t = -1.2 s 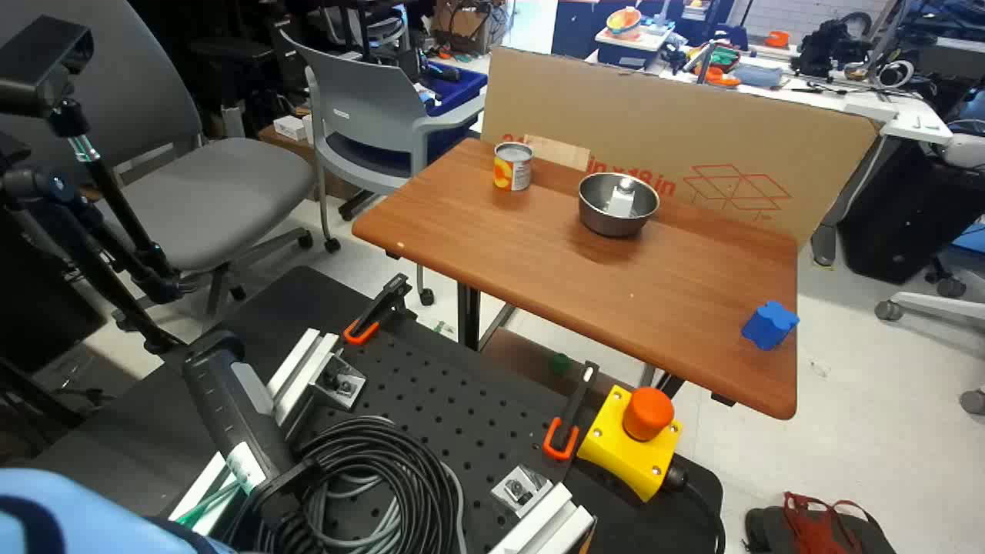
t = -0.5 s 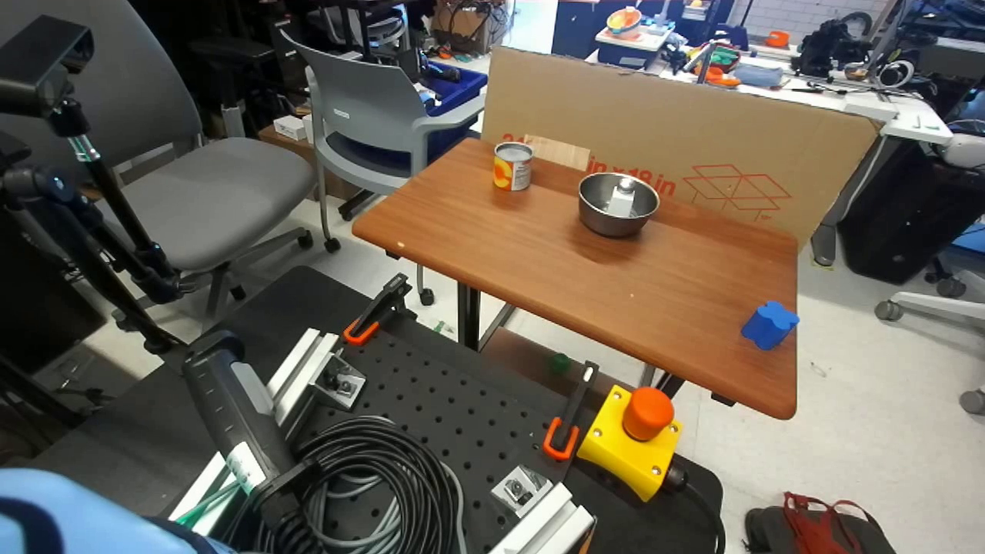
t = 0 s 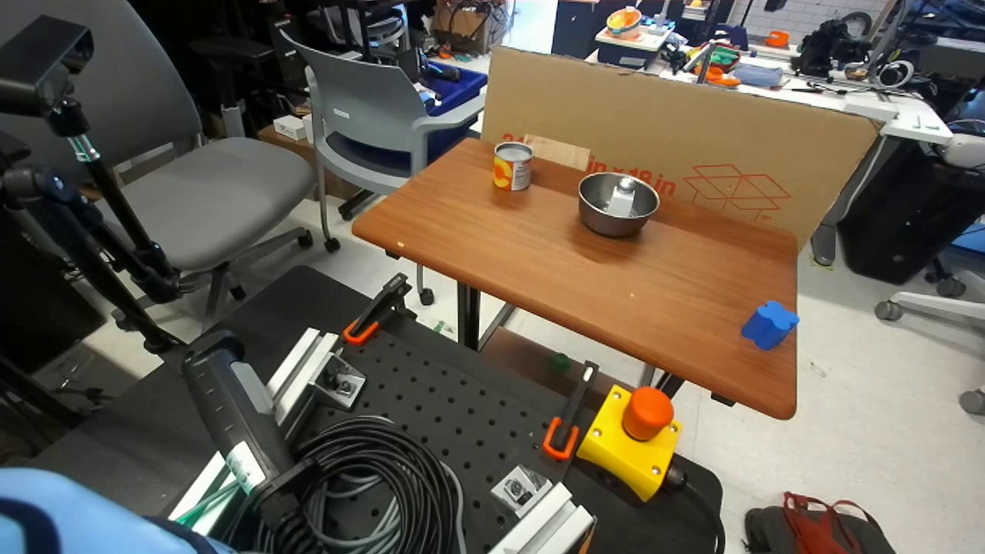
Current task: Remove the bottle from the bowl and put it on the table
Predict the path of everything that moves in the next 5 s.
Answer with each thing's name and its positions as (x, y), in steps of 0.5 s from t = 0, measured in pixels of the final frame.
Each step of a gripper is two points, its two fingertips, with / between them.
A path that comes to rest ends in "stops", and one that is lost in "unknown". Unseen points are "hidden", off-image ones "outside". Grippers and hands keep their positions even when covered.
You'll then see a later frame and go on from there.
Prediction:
white bottle with silver cap: (620, 203) (620, 203) (620, 203) (620, 203) (620, 203) (621, 202) (629, 187) (648, 152) (667, 144) (655, 219) (641, 269)
gripper: (770, 16)/outside (742, 111)/(656, 100) (703, 146)/(626, 136) (687, 170)/(616, 164) (670, 180)/(603, 174) (644, 195)/(611, 192) (639, 189)/(622, 188) (663, 139)/(644, 139) (697, 117)/(672, 116) (674, 210)/(652, 208) (655, 260)/(636, 256)

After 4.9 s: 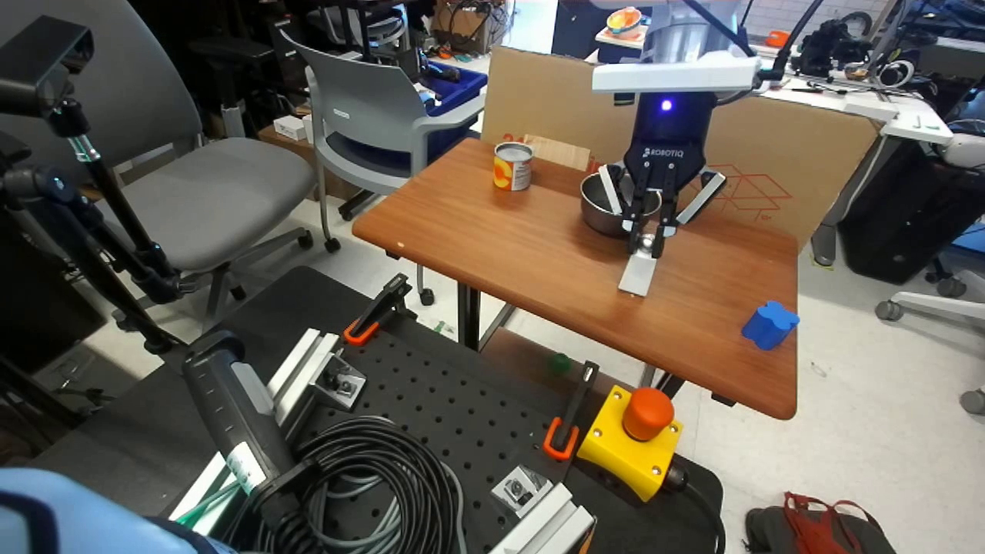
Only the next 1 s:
gripper: (654, 257)/(635, 254) (666, 261)/(627, 254) (701, 186)/(625, 169)

